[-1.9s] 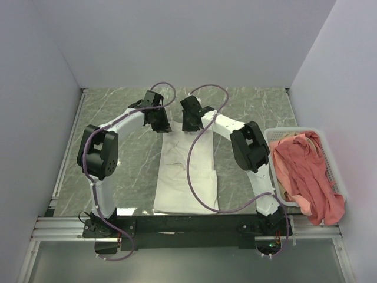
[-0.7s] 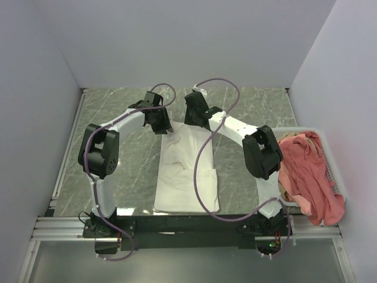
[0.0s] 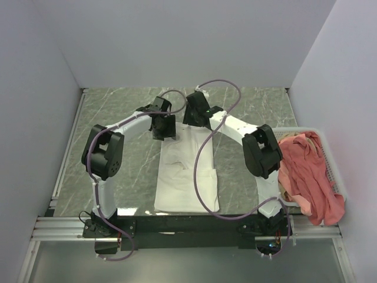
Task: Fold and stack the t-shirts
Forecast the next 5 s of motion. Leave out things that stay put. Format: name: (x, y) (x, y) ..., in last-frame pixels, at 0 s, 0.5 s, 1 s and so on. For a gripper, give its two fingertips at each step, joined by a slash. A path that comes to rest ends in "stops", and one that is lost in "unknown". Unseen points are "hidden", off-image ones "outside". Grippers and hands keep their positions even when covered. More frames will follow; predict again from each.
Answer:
robot's left gripper: (165, 140)/(176, 139) (170, 131)/(182, 134) (171, 139)/(182, 143) (168, 138)/(175, 140) (171, 139)/(171, 139) (171, 133)/(181, 135) (176, 136)/(183, 138) (176, 138)/(182, 139) (176, 137)/(176, 137) (168, 128)/(168, 128) (160, 131)/(160, 131)
robot's right gripper: (185, 121)/(192, 122) (199, 117)/(206, 119) (201, 119)/(208, 122) (201, 119)/(207, 121) (200, 120)/(206, 122) (200, 121)/(206, 123) (204, 117)/(210, 120) (207, 119)/(213, 122) (207, 119)/(213, 122) (205, 120)/(211, 122) (197, 127)/(203, 129)

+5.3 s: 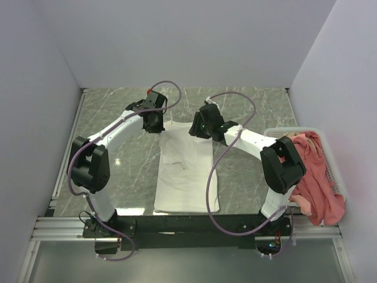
robot's left gripper: (159, 132)/(159, 132) (159, 133)/(159, 133) (161, 135)/(161, 135) (161, 134)/(161, 134) (162, 134)/(162, 134) (162, 134)/(162, 134) (161, 134)/(161, 134) (160, 132)/(160, 132) (168, 124)/(168, 124) (181, 124)/(181, 124) (188, 122)/(188, 122)
robot's right gripper: (190, 132)/(196, 133) (171, 147)/(177, 146) (162, 159)/(167, 158) (161, 163)/(166, 161) (163, 162)/(167, 161) (165, 161)/(165, 161) (161, 155)/(161, 155) (166, 161)/(166, 161) (175, 152)/(175, 152) (193, 152)/(193, 152) (203, 152)/(203, 152)

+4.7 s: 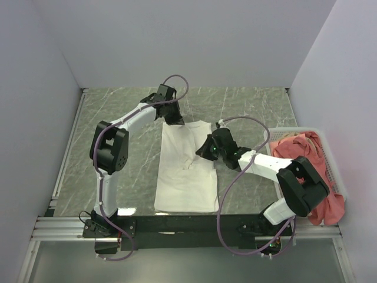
white t-shirt: (187, 169) (187, 169) (187, 169) (187, 169) (187, 168) (186, 162) stops
robot's left gripper: (184, 124)/(184, 124) (188, 123)/(189, 123) (183, 124)/(185, 124) (183, 127)/(183, 127) (181, 134)/(181, 134) (179, 121)/(179, 121) (171, 113)/(176, 110) (153, 119)/(158, 117) (160, 153)/(167, 153) (160, 160)/(167, 159) (159, 162)/(167, 161)
robot's right gripper: (197, 152)/(197, 152) (205, 152)/(205, 152) (208, 153)/(210, 154) (187, 148)/(189, 149) (189, 156)/(191, 156) (189, 143)/(190, 143) (189, 138)/(195, 138) (200, 133)/(208, 135) (212, 158)/(220, 159) (213, 161)/(221, 162) (211, 162)/(219, 163)

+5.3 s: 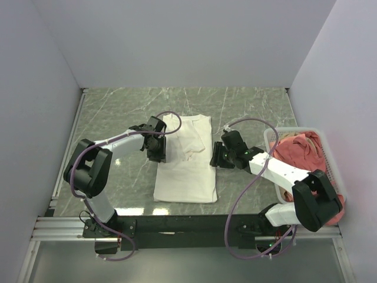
robot's left gripper: (161, 162)/(166, 161) (164, 162)/(164, 162) (164, 159)/(164, 159) (161, 152)/(161, 152) (163, 146)/(163, 146) (154, 146)/(161, 144) (188, 142)/(189, 142) (189, 156)/(189, 156) (188, 155)/(190, 154) (177, 144)/(183, 142) (167, 181)/(171, 180)
robot's right gripper: (210, 163)/(219, 164) (209, 166)/(216, 167) (213, 165)/(213, 165) (213, 158)/(213, 158) (211, 151)/(211, 151) (211, 154)/(218, 155) (198, 151)/(204, 152) (204, 159)/(209, 161) (207, 158)/(212, 159) (212, 161)/(217, 163) (199, 183)/(204, 183)

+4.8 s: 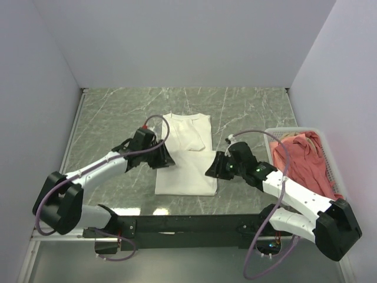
white t-shirt: (186, 156) (186, 156) (186, 156) (186, 156) (186, 156) (186, 156) (186, 156) (188, 159) (188, 152) (187, 142) (186, 134)
robot's left gripper: (169, 165)/(175, 163) (163, 189)/(167, 187) (154, 190)/(160, 186) (144, 188)/(155, 182) (147, 194)/(155, 189) (153, 194)/(160, 190) (159, 192)/(159, 192) (160, 194)/(160, 194) (167, 172)/(167, 172) (167, 133)/(167, 133) (167, 111)/(167, 111)
robot's right gripper: (206, 174)/(211, 175) (203, 190)/(208, 191) (211, 188)/(216, 190) (214, 192)/(221, 194) (212, 193)/(218, 195) (211, 191)/(215, 193) (213, 192)/(213, 192) (215, 195)/(215, 195) (214, 174)/(214, 174) (208, 133)/(208, 133) (203, 113)/(203, 113)

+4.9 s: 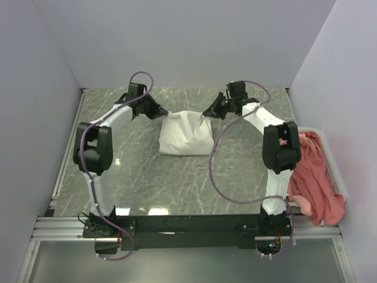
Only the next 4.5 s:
white t-shirt: (186, 134) (186, 132) (185, 131) (185, 129) (186, 137) (187, 156) stops
robot's left gripper: (167, 113)/(167, 113) (165, 107)/(166, 106) (161, 103)/(162, 102) (175, 129)/(175, 129) (173, 141)/(173, 141) (167, 161)/(168, 161) (182, 139)/(182, 139) (178, 135)/(178, 135) (168, 129)/(172, 125) (170, 155)/(173, 153)
robot's right gripper: (203, 115)/(203, 115) (209, 111)/(211, 113) (201, 107)/(205, 111) (193, 128)/(198, 130) (195, 134)/(201, 135) (200, 160)/(207, 160) (202, 144)/(206, 145) (213, 141)/(217, 143) (221, 136)/(225, 139) (205, 155)/(209, 157)

